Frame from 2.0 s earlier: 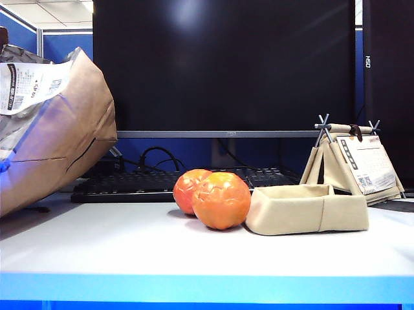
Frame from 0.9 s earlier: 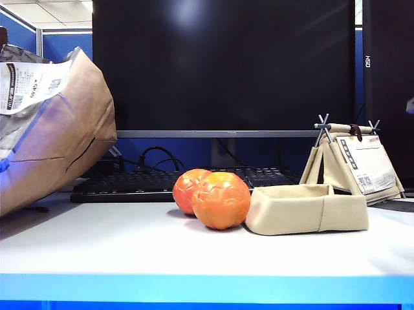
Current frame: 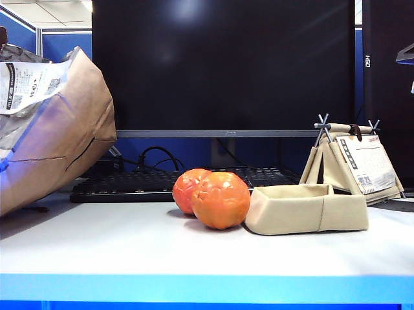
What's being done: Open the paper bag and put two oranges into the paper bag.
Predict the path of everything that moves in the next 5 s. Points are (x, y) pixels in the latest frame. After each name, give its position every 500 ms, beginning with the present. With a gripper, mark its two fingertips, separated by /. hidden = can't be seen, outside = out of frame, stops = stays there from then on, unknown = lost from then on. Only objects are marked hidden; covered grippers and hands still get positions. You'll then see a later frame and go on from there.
printed paper bag with receipt: (45, 132) (45, 132) (45, 132) (50, 131) (55, 130) (54, 129) (52, 129) (52, 129) (51, 130) (52, 131) (55, 127)
right gripper: (397, 61)/(412, 91) (401, 14)/(413, 49) (400, 12)/(412, 49) (399, 11)/(410, 49) (398, 10)/(409, 49) (398, 9)/(408, 48) (398, 6)/(408, 46) (397, 1)/(405, 42) (397, 1)/(405, 42) (397, 0)/(405, 42) (397, 0)/(406, 34)

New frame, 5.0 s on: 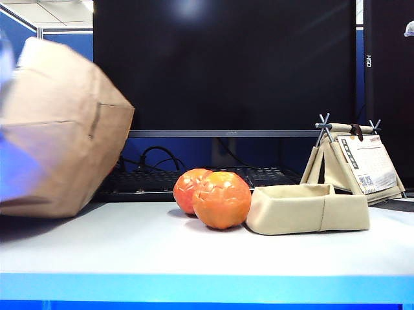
printed paper bag with receipt: (55, 128) (58, 107) (59, 78) (62, 70) (65, 82) (79, 104) (84, 119) (80, 139) (78, 141) (80, 141) (85, 142)
orange: (196, 192) (196, 192) (196, 192) (196, 192) (196, 192) (196, 192) (201, 191) (204, 191) (204, 191) (206, 191) (210, 191)
left gripper: outside outside outside outside outside outside (38, 19)/(43, 19) (25, 53)/(31, 52) (18, 57)/(25, 55) (19, 50)/(25, 48) (23, 42)/(29, 40)
right gripper: (397, 0)/(406, 34) (397, 0)/(405, 34) (398, 0)/(406, 14) (393, 0)/(402, 4) (391, 0)/(401, 5) (391, 0)/(402, 12) (331, 0)/(351, 55) (263, 33)/(290, 87) (242, 112)/(275, 148) (220, 136)/(253, 166) (212, 163)/(247, 186)

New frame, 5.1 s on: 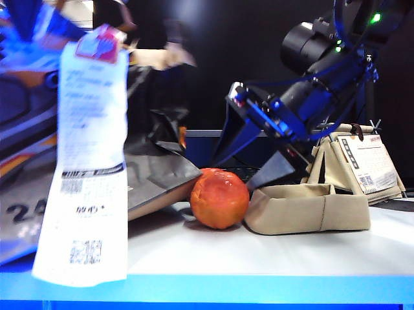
printed paper bag with receipt: (85, 142) (94, 118) (92, 118) (92, 118) (94, 119) (107, 125) (109, 119) (111, 119) (111, 119) (112, 118) (113, 116)
orange: (219, 200) (221, 203) (214, 207) (223, 156) (230, 111) hidden hidden hidden hidden hidden hidden
orange: (211, 191) (210, 191) hidden hidden (211, 191) (223, 190) (236, 189) (237, 189) stops
left gripper: (23, 41)/(30, 39) (47, 5)/(54, 4) (53, 9)/(59, 8) (53, 9)/(59, 8) (57, 9)/(63, 8) (78, 6)/(84, 5) outside outside outside outside outside
right gripper: (211, 166)/(246, 188) (203, 174)/(245, 194) (183, 208)/(236, 218) (191, 156)/(244, 171) (199, 108)/(251, 128) outside (158, 20)/(193, 30) (153, 26)/(185, 36) (138, 23)/(189, 42) (181, 13)/(225, 25) (237, 1)/(267, 2)

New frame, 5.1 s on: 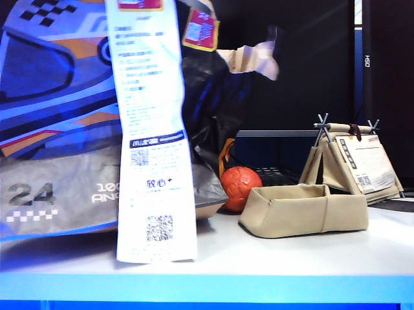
printed paper bag with receipt: (113, 116) (107, 115) (103, 116) (101, 116) (100, 116) (100, 116) (100, 116) (102, 116) stops
orange: (240, 189) (239, 189) (240, 189) (240, 189) (242, 189) (245, 189) (255, 169) (278, 100) hidden (164, 1) hidden
left gripper: outside (45, 6)/(51, 6) (36, 10)/(42, 9) (34, 12)/(40, 12) (32, 13)/(38, 12) (29, 12)/(36, 12) (29, 12)/(36, 12) (32, 12)/(38, 12) (36, 12)/(43, 11) stops
right gripper: (243, 0)/(272, 0) (266, 76)/(298, 98) (250, 136)/(282, 151) (230, 153)/(264, 167) (227, 171)/(264, 180) (228, 188)/(270, 193) (238, 168)/(280, 170) (260, 100)/(301, 99) outside (143, 4)/(179, 22) (135, 3)/(177, 25)

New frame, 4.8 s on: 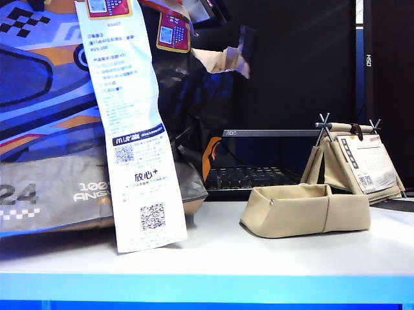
printed paper bag with receipt: (105, 116) (108, 113) (118, 107) (118, 123) (111, 123) (109, 123) (109, 123) (108, 123) (115, 123) (124, 122) (131, 121)
right gripper: (141, 6)/(177, 25) (129, 0)/(176, 25) outside outside outside outside outside (376, 34)/(382, 83) (379, 131)/(384, 136) (379, 131)/(384, 136) outside

